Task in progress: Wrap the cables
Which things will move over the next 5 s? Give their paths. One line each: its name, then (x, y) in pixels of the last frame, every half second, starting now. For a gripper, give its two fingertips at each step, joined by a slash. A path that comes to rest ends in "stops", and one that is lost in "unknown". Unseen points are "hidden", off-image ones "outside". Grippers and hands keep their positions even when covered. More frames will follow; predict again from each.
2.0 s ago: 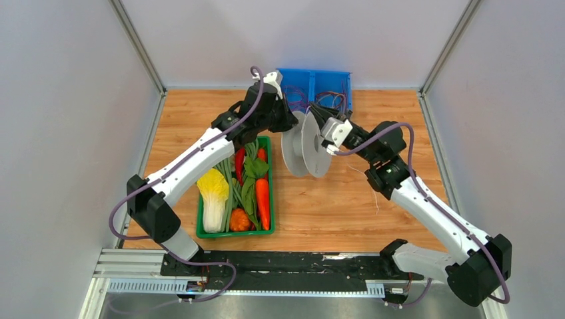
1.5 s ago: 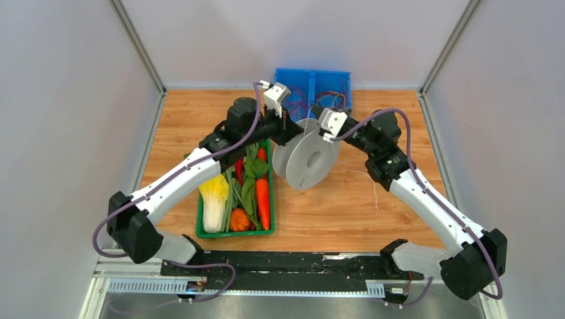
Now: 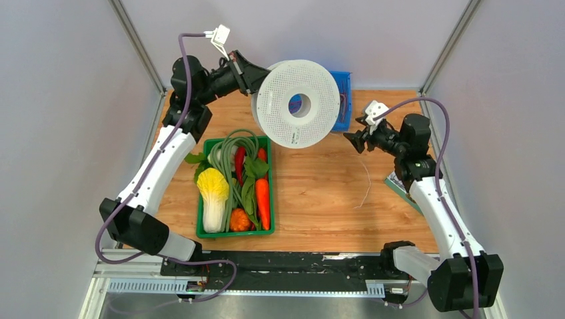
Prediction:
white perforated spool: (296, 103) (290, 90) (285, 88) (276, 82) (261, 75) (263, 82) (271, 86) (286, 107) (290, 135) (290, 141) (291, 142)
thin white cable: (358, 161) (340, 170) (337, 165) (332, 162) (320, 160) (313, 157) (295, 159) (287, 149) (295, 155) (295, 149) (294, 140)
robot's left gripper: (280, 75)/(280, 75) (268, 67)/(268, 67) (267, 70)/(267, 70) (253, 64)/(253, 64) (235, 68)/(235, 68) (236, 72)/(236, 72) (248, 73)/(248, 73) (271, 91)/(271, 91) (282, 121)/(282, 121) stops
robot's right gripper: (343, 134)/(354, 120) (338, 154)/(354, 135) (322, 154)/(336, 138) (321, 141)/(321, 141) (316, 165)/(316, 165) (316, 166)/(316, 166) (293, 163)/(293, 163) (273, 146)/(273, 146) (278, 130)/(278, 130) (291, 113)/(291, 113) (298, 108)/(298, 108)

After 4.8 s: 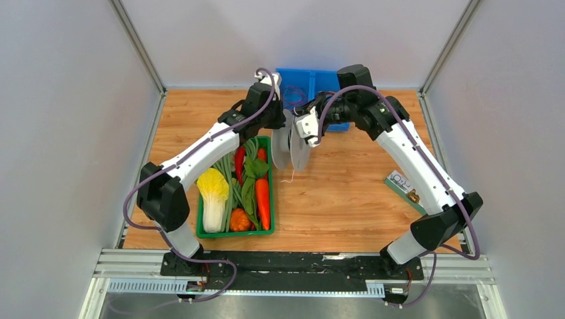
white perforated spool: (290, 141) (292, 144) (294, 145) (291, 138) (290, 136) (290, 133) (285, 120) (279, 104) (270, 98) (269, 81) (274, 70)
thin white cable: (294, 147) (293, 126) (294, 115) (299, 103) (314, 103) (328, 110) (332, 112) (333, 113) (328, 127) (311, 113) (305, 123)
robot's left gripper: (285, 119)/(285, 119) (288, 122)/(288, 122) (291, 124)/(291, 124) (287, 119)/(287, 119) (284, 116)/(284, 116) (279, 108)/(279, 108) (273, 97)/(273, 97) (263, 84)/(263, 84) (248, 86)/(248, 86) (245, 62)/(245, 62) (244, 39)/(244, 39)
robot's right gripper: (294, 111)/(294, 111) (296, 90)/(296, 90) (293, 77)/(293, 77) (304, 75)/(304, 75) (327, 84)/(327, 84) (347, 108)/(347, 108) (379, 120)/(379, 120) (372, 132)/(372, 132) (364, 147)/(364, 147) (360, 159)/(369, 139) (346, 138)/(361, 118)

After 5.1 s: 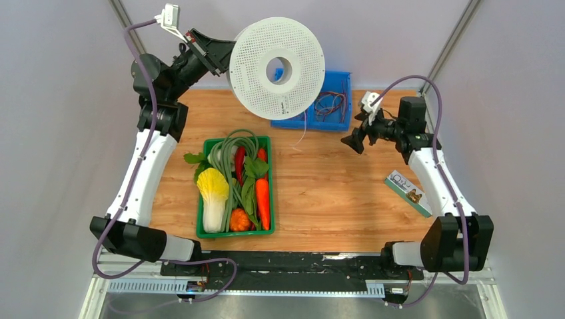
white perforated spool: (275, 69) (283, 77) (287, 75) (288, 76) (288, 75) (289, 74) (278, 69) (264, 63) (259, 78) (267, 98) (277, 114)
thin white cable: (305, 129) (314, 131) (317, 133) (316, 137) (316, 138) (318, 134) (316, 129) (313, 126) (304, 128) (292, 133) (280, 137)
robot's left gripper: (250, 43)/(250, 43) (259, 48)/(259, 48) (263, 43)/(263, 43) (264, 44)/(264, 44) (265, 44)/(265, 44) (265, 43)/(265, 43) (266, 43)/(266, 43) (250, 38)/(250, 38) (233, 62)/(233, 62) (257, 86)/(257, 86) (264, 99)/(264, 99)
robot's right gripper: (341, 140)/(354, 118) (320, 158)/(325, 132) (310, 161)/(312, 142) (309, 161)/(311, 142) (304, 163)/(305, 143) (303, 157)/(304, 143) (303, 150)/(303, 149) (309, 163)/(309, 163) (316, 170)/(316, 170) (297, 154)/(297, 154) (272, 152)/(272, 152)

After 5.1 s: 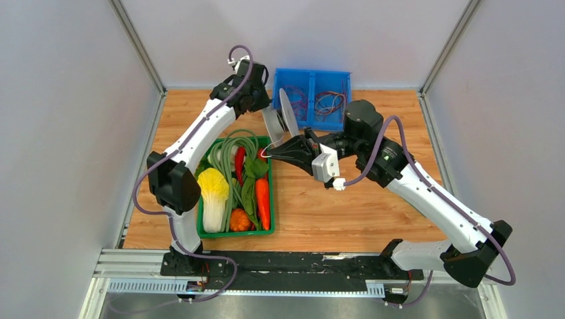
white perforated spool: (280, 118) (283, 124) (286, 131) (289, 139) (290, 151) (290, 157) (289, 162) (285, 160) (280, 141) (274, 119) (266, 93)
thin white cable: (276, 138) (277, 137) (277, 136) (277, 132) (278, 126) (282, 114) (288, 104) (295, 100) (302, 93) (308, 92) (310, 100)
robot's left gripper: (266, 102)/(266, 102) (266, 96)/(266, 96) (271, 89)/(271, 89) (278, 119)/(278, 119) (283, 130)/(283, 130) (287, 135)/(287, 135) (287, 138)/(287, 138) (284, 140)/(284, 140) (277, 131)/(277, 131) (257, 94)/(257, 94) (242, 77)/(242, 77)
robot's right gripper: (269, 155)/(269, 155) (266, 161)/(266, 161) (268, 163)/(268, 163) (267, 126)/(267, 126) (271, 94)/(271, 94) (285, 71)/(285, 71) (298, 56)/(298, 56) (312, 55)/(312, 55) (330, 62)/(330, 62) (338, 76)/(338, 76) (332, 104)/(332, 104)

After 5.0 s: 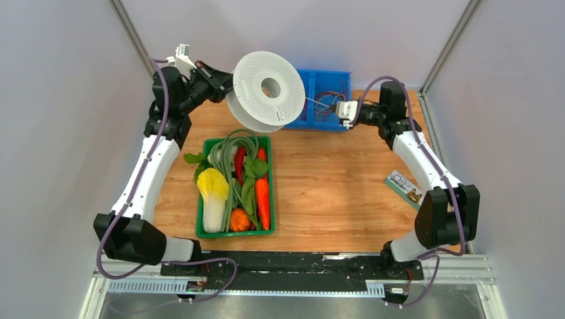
white perforated spool: (266, 92) (255, 94) (259, 106) (263, 101) (266, 97) (268, 96) (268, 92) (311, 98) (364, 104) (393, 125) (406, 145)
thin white cable: (310, 100) (286, 120) (277, 131) (275, 129) (269, 123) (262, 115) (261, 105) (303, 107) (359, 111) (390, 130) (405, 147)
robot's left gripper: (241, 76)/(241, 76) (228, 85)/(228, 85) (233, 95)/(233, 95) (237, 84)/(237, 84) (241, 87)/(241, 87) (241, 86)/(241, 86) (245, 82)/(245, 82) (275, 90)/(275, 90) (346, 105)/(346, 105) (379, 129)/(379, 129) (390, 154)/(390, 154)
robot's right gripper: (330, 107)/(330, 107) (303, 138)/(303, 138) (283, 145)/(283, 145) (281, 148)/(281, 148) (261, 136)/(261, 136) (252, 116)/(252, 116) (254, 108)/(254, 108) (278, 108)/(278, 108) (354, 119)/(354, 119) (402, 143)/(402, 143) (409, 168)/(409, 168)

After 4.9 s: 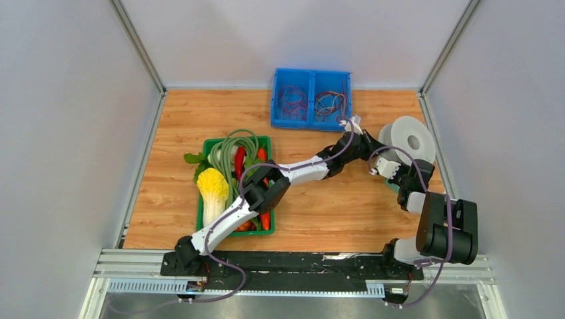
white perforated spool: (406, 144) (407, 144) (407, 132) (408, 116) (412, 103) (412, 99) stops
thin white cable: (404, 146) (407, 145) (407, 133) (408, 117) (412, 103) (412, 100) (413, 99) (413, 99) (413, 99) hidden hidden
robot's left gripper: (389, 149)/(389, 149) (380, 166)/(388, 162) (361, 166)/(370, 161) (349, 155)/(358, 151) (338, 141)/(347, 138) (331, 140)/(341, 137) (329, 136)/(340, 132) (327, 133)/(338, 130) (307, 121)/(320, 123) (249, 94)/(264, 93) (186, 103)/(203, 100)
robot's right gripper: (410, 166)/(410, 166) (411, 162)/(411, 162) (412, 157)/(412, 157) (410, 133)/(410, 133) (416, 119)/(416, 119) (417, 114)/(417, 114) (414, 120)/(417, 115) (408, 120)/(413, 115) (400, 112)/(417, 99) (381, 103)/(408, 86) (372, 114)/(399, 104)

